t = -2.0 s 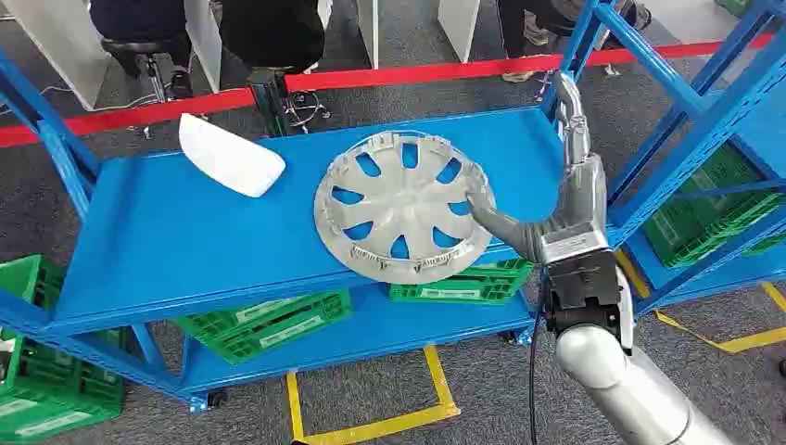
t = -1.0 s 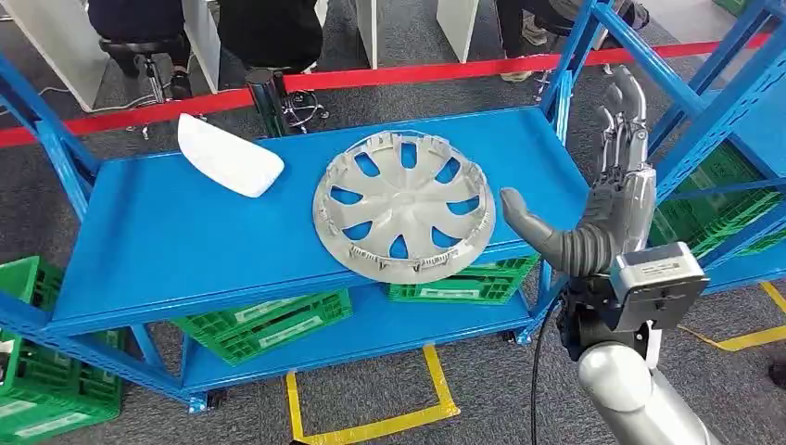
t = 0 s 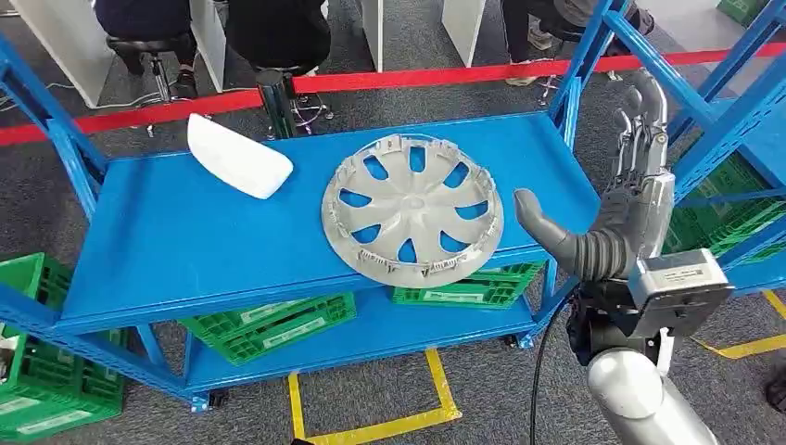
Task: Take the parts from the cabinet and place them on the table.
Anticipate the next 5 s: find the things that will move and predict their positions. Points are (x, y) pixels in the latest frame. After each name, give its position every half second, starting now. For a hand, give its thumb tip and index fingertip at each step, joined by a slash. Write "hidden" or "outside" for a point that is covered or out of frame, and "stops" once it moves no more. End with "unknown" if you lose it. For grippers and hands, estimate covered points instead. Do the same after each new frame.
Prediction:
silver plastic hubcap: (413, 210) (392, 221) (405, 227) (402, 226) (400, 225) (400, 225) (400, 225) (400, 224) (396, 221) (390, 219) (368, 216)
right robot hand: (519, 193)/(636, 73) (512, 189)/(626, 67) (496, 199)/(589, 87) (445, 237)/(472, 171) (405, 270)/(375, 243) (430, 264)/(407, 238) (435, 261)/(421, 240) (438, 257)/(433, 242) (430, 254)/(433, 246) (422, 253)/(424, 243) (395, 250)/(387, 236)

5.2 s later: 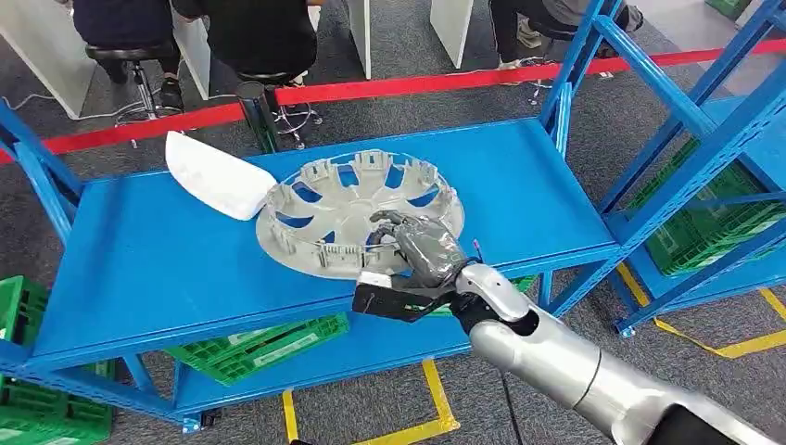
silver plastic hubcap: (360, 215) (356, 222) (351, 229) (363, 240) (397, 255) (439, 272) (510, 295) (568, 313) (569, 319) stops
right robot hand: (384, 250)/(372, 234) (392, 243)/(386, 217) (400, 237)/(400, 201) (418, 232)/(423, 186) (454, 228)/(457, 171) (493, 216)/(499, 152) (542, 171)/(575, 119) (578, 140)/(643, 86) (558, 163)/(684, 53) (542, 182)/(731, 23) (543, 181)/(760, 14)

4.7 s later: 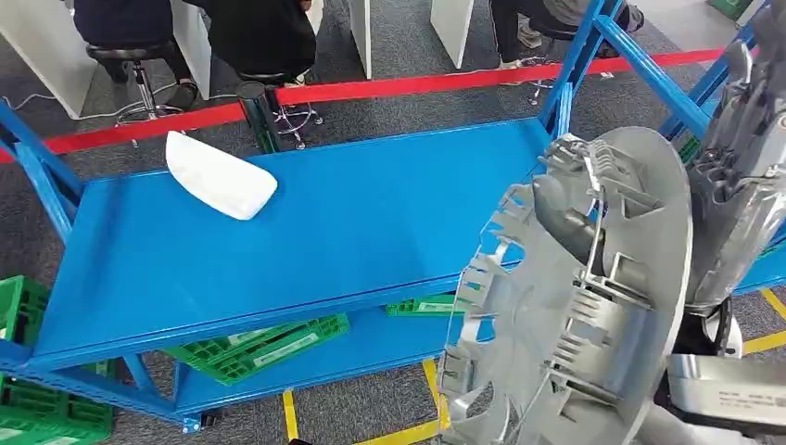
silver plastic hubcap: (565, 322) (569, 323) (567, 320) (568, 320) (570, 320) (569, 326) (562, 339) (534, 356) (513, 362) (497, 362) (494, 360)
right robot hand: (544, 182)/(759, 15) (542, 181)/(761, 13) (555, 159)/(745, 20) (582, 150)/(641, 139) (590, 149)/(625, 188) (591, 157)/(630, 209) (591, 177)/(628, 225) (565, 204)/(602, 247) (544, 218)/(578, 256) (528, 221)/(560, 257) (527, 220)/(559, 257)

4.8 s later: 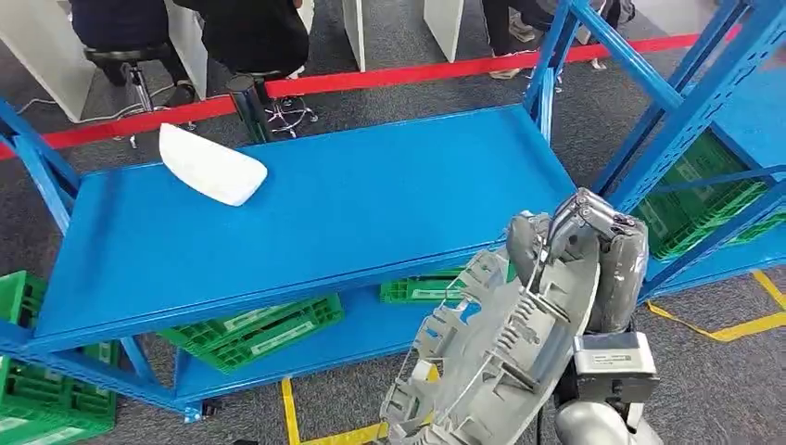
silver plastic hubcap: (490, 360) (500, 360) (497, 354) (496, 352) (496, 350) (496, 350) (494, 349) (490, 348) (486, 347) (483, 342) (477, 341)
right robot hand: (521, 219)/(551, 254) (536, 221)/(570, 261) (532, 217)/(566, 257) (532, 217)/(566, 256) (534, 218)/(569, 256) (536, 219)/(571, 256) (535, 217)/(569, 254) (530, 217)/(563, 252) (526, 216)/(559, 251) (521, 210)/(555, 247) (518, 210)/(551, 248)

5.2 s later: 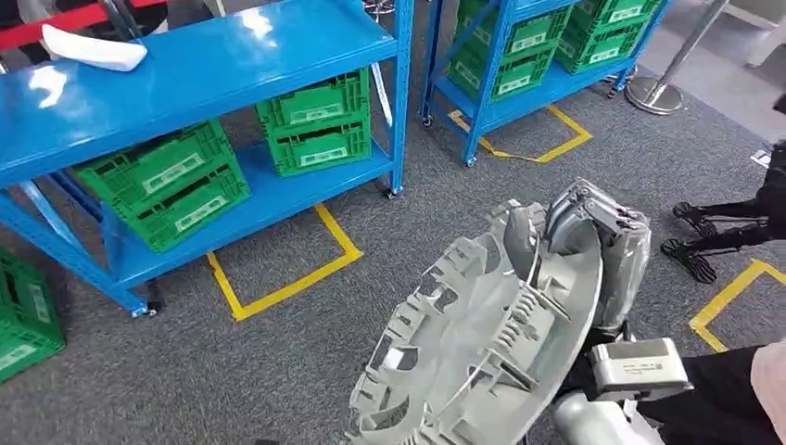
right robot hand: (517, 210)/(550, 248) (525, 209)/(557, 250) (532, 207)/(564, 252) (533, 205)/(566, 251) (530, 203)/(563, 249) (525, 203)/(559, 248) (516, 200)/(549, 245) (528, 204)/(561, 248) (515, 200)/(548, 245) (523, 203)/(558, 248) (528, 205)/(562, 250)

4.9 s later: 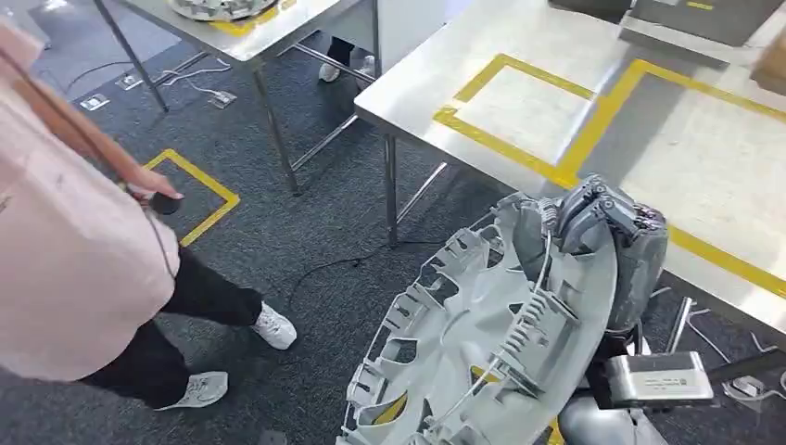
silver plastic hubcap: (479, 334) (474, 334) (470, 345) (471, 356) (486, 362) (486, 353) (490, 355) (490, 356) (486, 356) (480, 356) (478, 354)
right robot hand: (528, 204)/(562, 250) (526, 207)/(561, 251) (528, 224)/(563, 264) (534, 239)/(570, 278) (554, 244)/(592, 286) (556, 236)/(594, 276) (562, 238)/(601, 281) (563, 240)/(601, 282) (559, 239)/(597, 281) (552, 239)/(589, 280) (550, 236)/(587, 276)

